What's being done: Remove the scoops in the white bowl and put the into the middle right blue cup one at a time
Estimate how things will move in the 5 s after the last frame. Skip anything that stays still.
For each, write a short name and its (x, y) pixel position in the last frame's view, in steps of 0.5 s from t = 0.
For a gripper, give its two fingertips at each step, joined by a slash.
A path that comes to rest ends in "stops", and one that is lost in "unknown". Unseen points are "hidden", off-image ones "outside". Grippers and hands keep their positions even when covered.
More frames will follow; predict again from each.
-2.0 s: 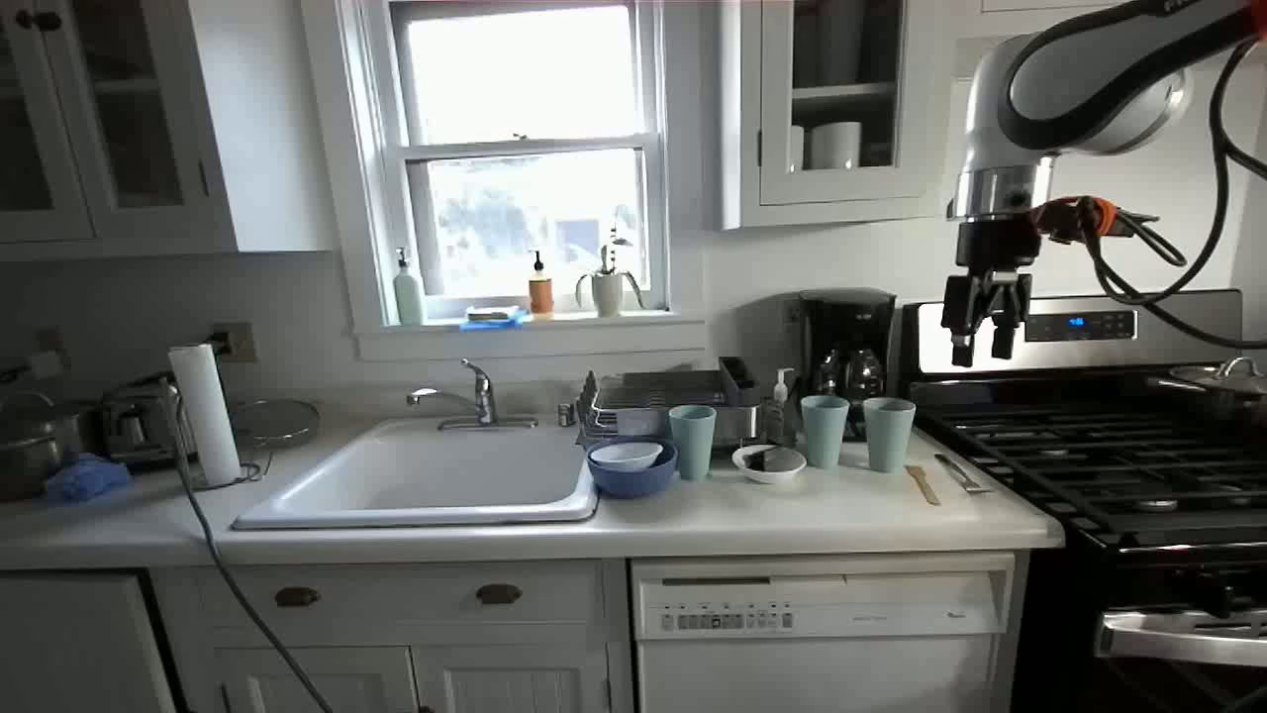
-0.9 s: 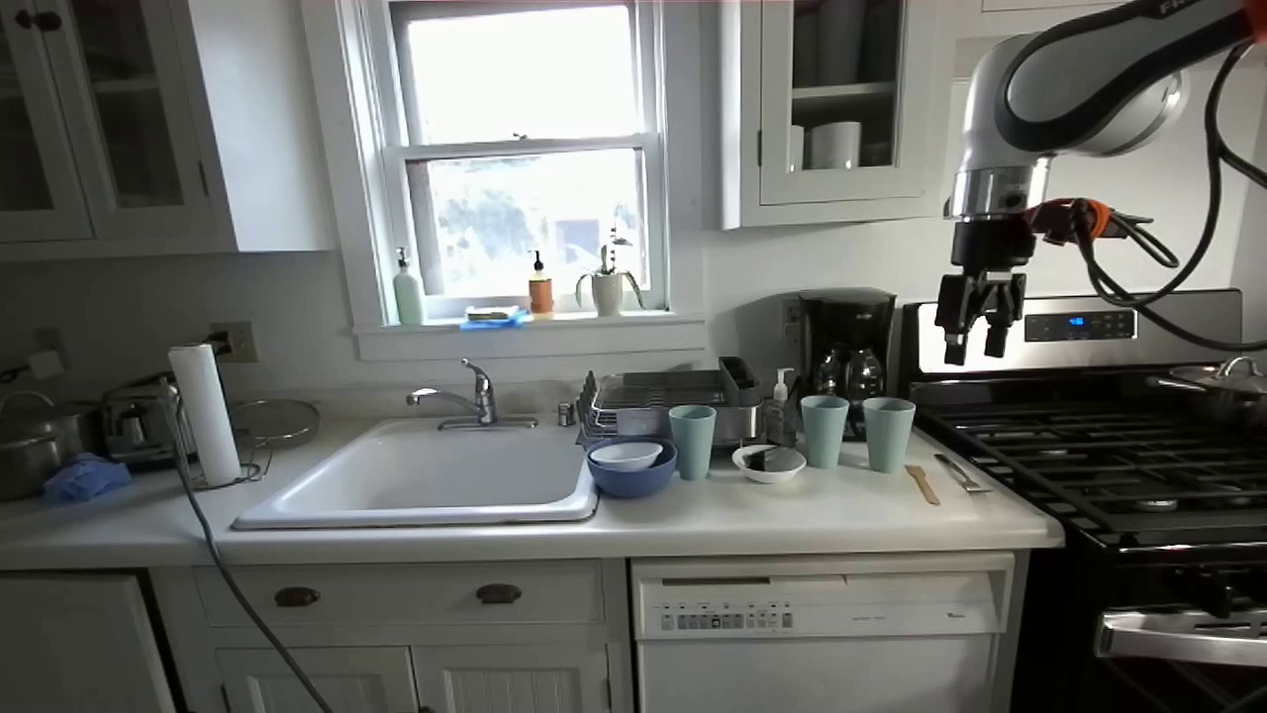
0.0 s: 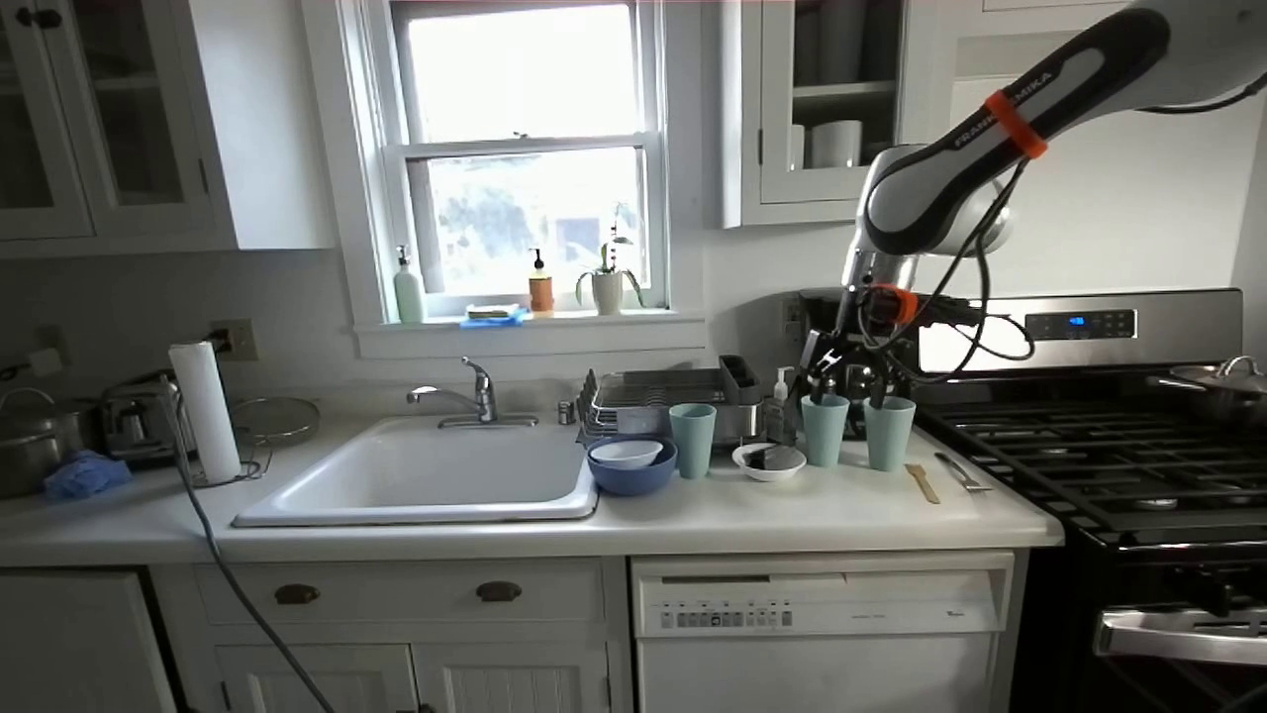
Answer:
dark gray scoop: (782, 459) (782, 459) (782, 459) (782, 459) (782, 459) (782, 459) (782, 459) (782, 459) (784, 450) (789, 431) (804, 389)
gripper: (872, 408)/(817, 404) (849, 424)/(797, 409) (840, 424)/(790, 407) (836, 451)/(788, 431) (810, 455)/(771, 432) (796, 457)/(775, 442) (788, 461)/(772, 449) (785, 464)/(771, 452) (782, 462)/(778, 458) (786, 440)/(785, 439) (792, 392)/(790, 391)

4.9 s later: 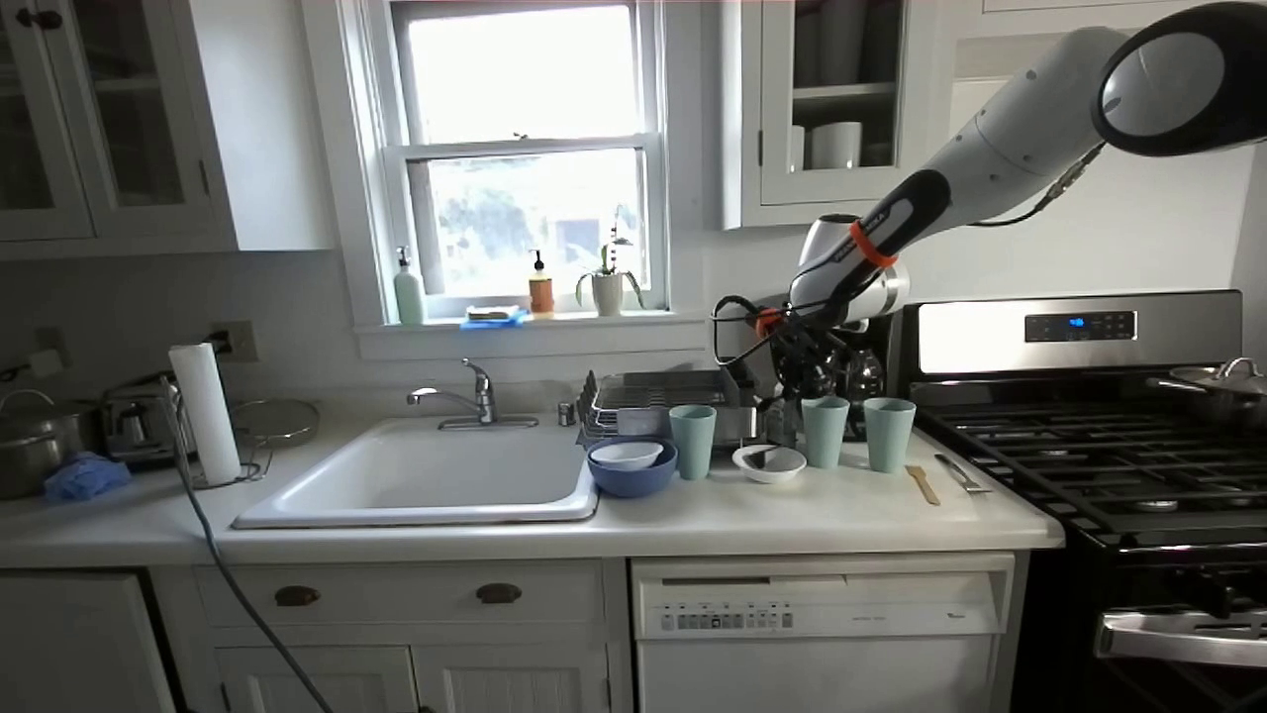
gripper: (788, 398)/(787, 396) (827, 365)/(826, 364) (852, 369)/(850, 368) (849, 380)/(847, 379) (855, 384)/(853, 383) (851, 389)/(832, 375) (822, 397)/(791, 375) (800, 423)/(782, 410) (791, 446)/(776, 433) (785, 456)/(773, 443) (778, 455)/(768, 443)

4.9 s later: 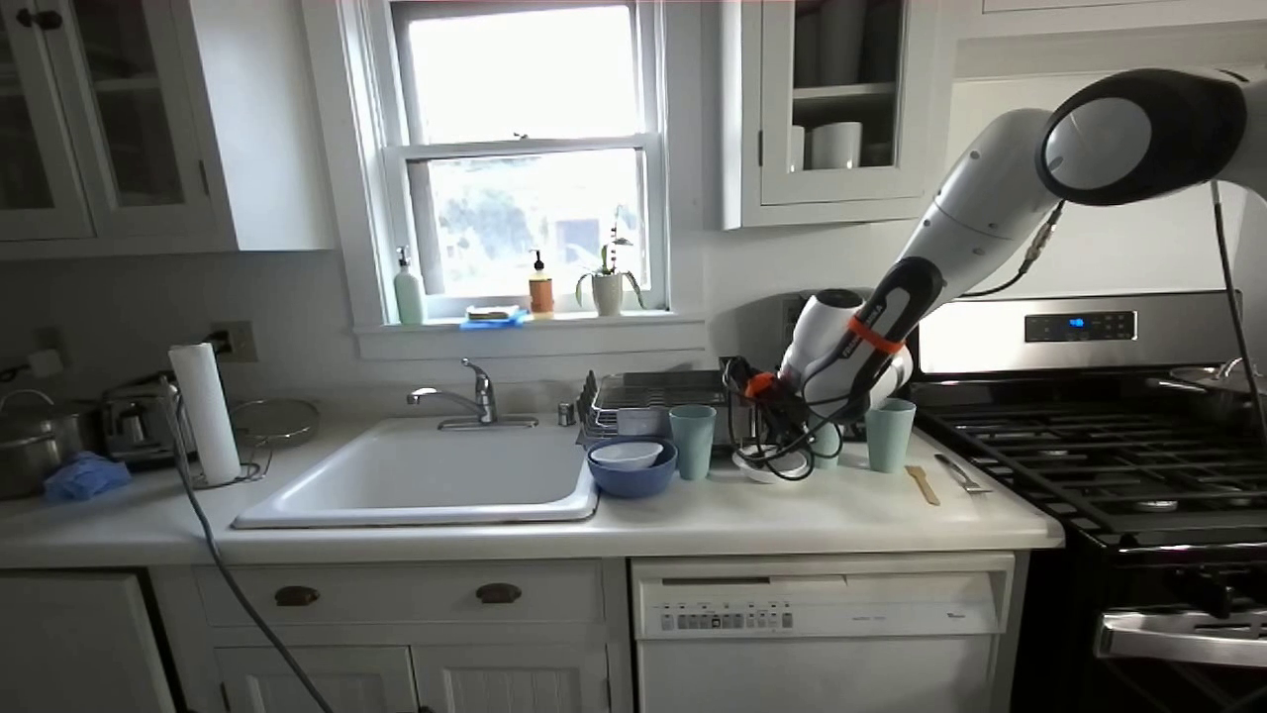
black scoop: (760, 459) (760, 459) (761, 459) (763, 458) (769, 451) (797, 424) (827, 394) (836, 387) (832, 390) (829, 399) hidden
gripper: (778, 455)/(768, 443) (777, 455)/(769, 445) (774, 456)/(772, 453) (773, 451)/(772, 449) (778, 444)/(776, 442) (798, 424)/(796, 423) (848, 386)/(846, 385) (889, 375)/(888, 374) (898, 378)/(897, 377) (900, 384)/(899, 383) (900, 392)/(894, 385)

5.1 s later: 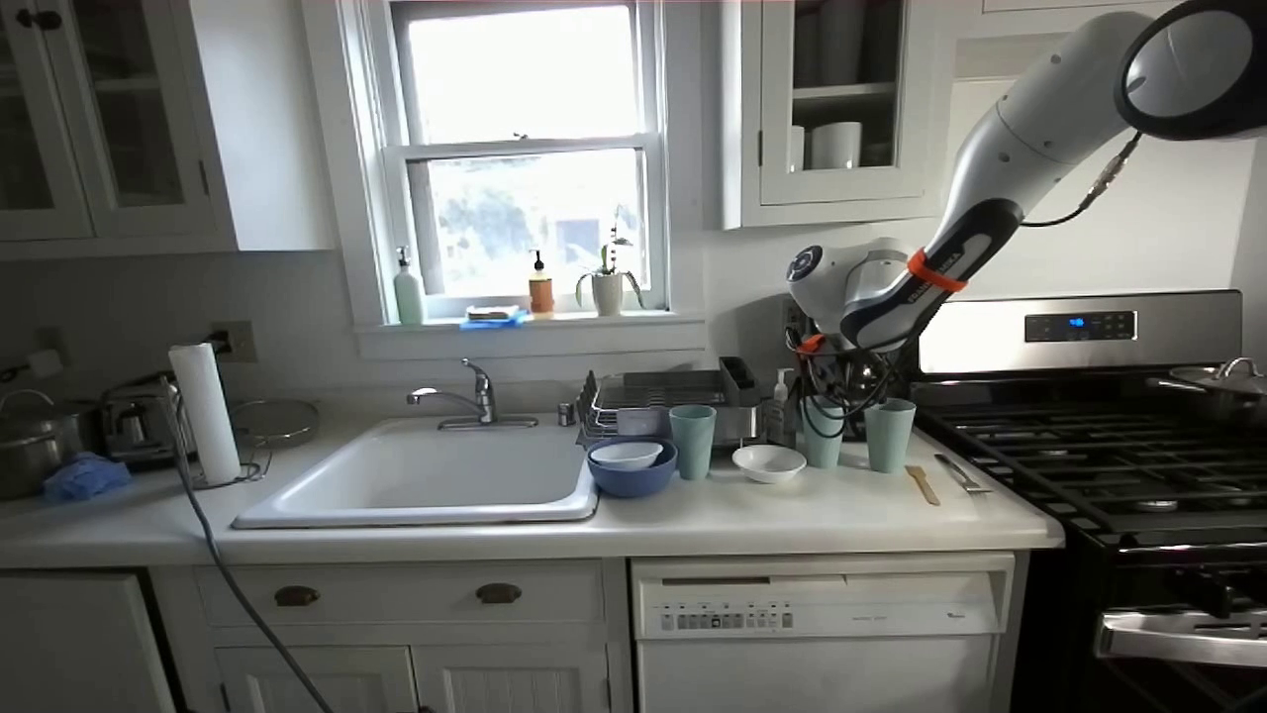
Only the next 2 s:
gripper: (899, 391)/(890, 380) (900, 386)/(882, 363) (884, 382)/(857, 356) (886, 374)/(851, 351) (912, 361)/(865, 339)

